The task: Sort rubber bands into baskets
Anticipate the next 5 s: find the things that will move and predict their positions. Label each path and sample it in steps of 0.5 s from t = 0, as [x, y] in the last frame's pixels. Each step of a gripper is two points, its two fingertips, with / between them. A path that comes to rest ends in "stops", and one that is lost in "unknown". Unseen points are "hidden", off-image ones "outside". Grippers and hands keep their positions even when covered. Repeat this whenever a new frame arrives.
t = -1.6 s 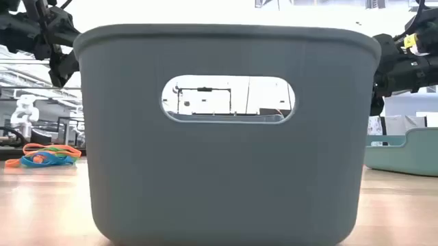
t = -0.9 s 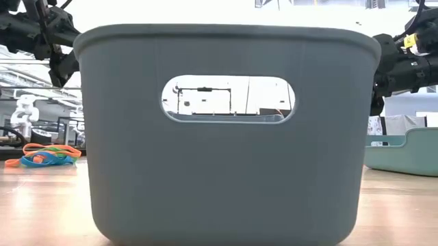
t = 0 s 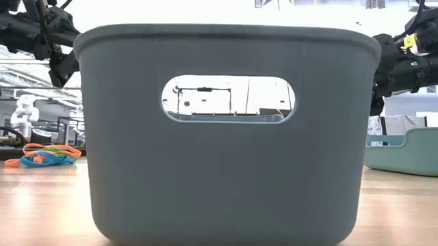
left gripper: [113, 49]/[97, 70] [110, 35]/[97, 55] [108, 21]/[97, 41] [114, 13]/[104, 30] [143, 25]/[132, 36] [181, 47]/[169, 54] [219, 87]/[206, 92] [257, 131]/[242, 133] [284, 171]/[270, 171] [277, 174]/[274, 174] [289, 103]/[285, 104]
right gripper: [332, 70]/[337, 87] [330, 45]/[333, 62] [329, 21]/[328, 36] [328, 6]/[326, 20] outside [284, 51]/[287, 58] [299, 63]/[301, 69] [317, 77]/[318, 84] [322, 89]/[322, 96] [318, 89]/[318, 96] [315, 89]/[315, 96]

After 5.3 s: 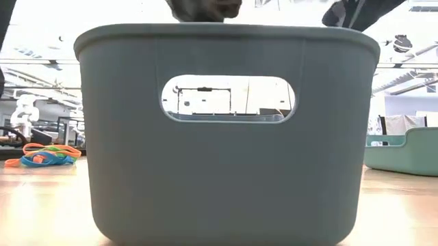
left gripper: [229, 58]/[226, 59] outside outside outside outside outside [78, 60]/[75, 61] [51, 115]/[53, 114] [40, 143]/[45, 142] stops
right gripper: [311, 79]/[311, 85] outside [270, 18]/[273, 18] [280, 23]/[283, 23] [272, 36]/[275, 37] [267, 45]/[271, 47] [276, 48]/[280, 48] [278, 58]/[282, 58] [274, 68]/[277, 68] [269, 71]/[273, 71] [268, 69]/[271, 69]

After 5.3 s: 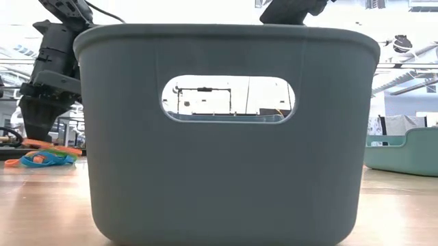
left gripper: [37, 143]/[40, 142] outside outside outside outside outside [179, 147]/[177, 147] [186, 156]/[184, 155] [198, 170]/[195, 170] [210, 185]/[207, 184] [214, 187]/[211, 185]
right gripper: [267, 68]/[270, 68] [266, 67]/[270, 67] [266, 65]/[269, 65] [266, 65]/[269, 65] [266, 65]/[269, 65] [279, 71]/[283, 71] [302, 81]/[306, 81] [319, 88]/[323, 88] [333, 93]/[336, 93] [346, 98]/[350, 98] [351, 97]/[354, 97]

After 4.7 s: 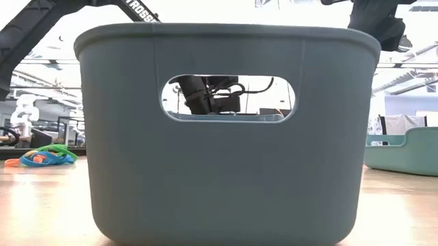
left gripper: [215, 186]/[212, 184] [213, 187]/[210, 186] [220, 142]/[217, 142] [227, 150]/[224, 149] [240, 159]/[236, 159] [246, 161]/[242, 161] [235, 152]/[232, 152] [219, 141]/[219, 141] [214, 158]/[216, 156] [214, 175]/[217, 174] [209, 155]/[211, 154]
right gripper: [349, 99]/[352, 99] [352, 96]/[355, 96] [345, 93]/[349, 93] [349, 73]/[352, 74] [348, 59]/[352, 61] [346, 58]/[349, 59] [347, 59]/[350, 61] [340, 57]/[344, 58] [335, 55]/[339, 56] stops

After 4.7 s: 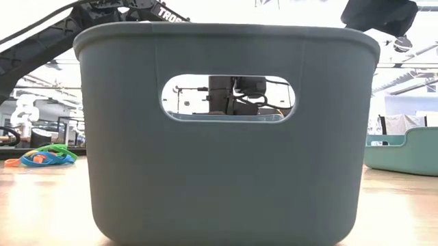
left gripper: [215, 179]/[217, 178] [205, 139]/[208, 138] [196, 100]/[198, 99] [186, 60]/[189, 60] outside outside outside outside [12, 75]/[16, 74] [5, 154]/[14, 150] [3, 161]/[16, 157]
right gripper: [335, 55]/[339, 56] [333, 55]/[336, 56] [331, 55]/[334, 56] [328, 55]/[332, 56] [302, 43]/[306, 44] [276, 31]/[279, 33] [250, 18]/[253, 21] [257, 38]/[260, 40] [264, 58]/[267, 59] [267, 68]/[270, 68] [264, 68]/[267, 68]

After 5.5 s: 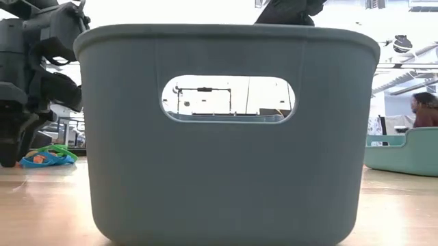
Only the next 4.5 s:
orange rubber band: [25, 161] [31, 154] [32, 99] hidden hidden hidden hidden hidden hidden hidden
left gripper: [8, 166]/[17, 163] [16, 148]/[21, 147] [24, 81]/[28, 80] outside outside outside outside outside [198, 42]/[193, 44] [192, 57]/[184, 58]
right gripper: [264, 68]/[267, 68] [264, 68]/[267, 68] [264, 68]/[267, 68] [264, 68]/[267, 68] [267, 65]/[270, 65] [280, 66]/[283, 66] [275, 71]/[278, 71] [315, 68]/[318, 68] outside outside

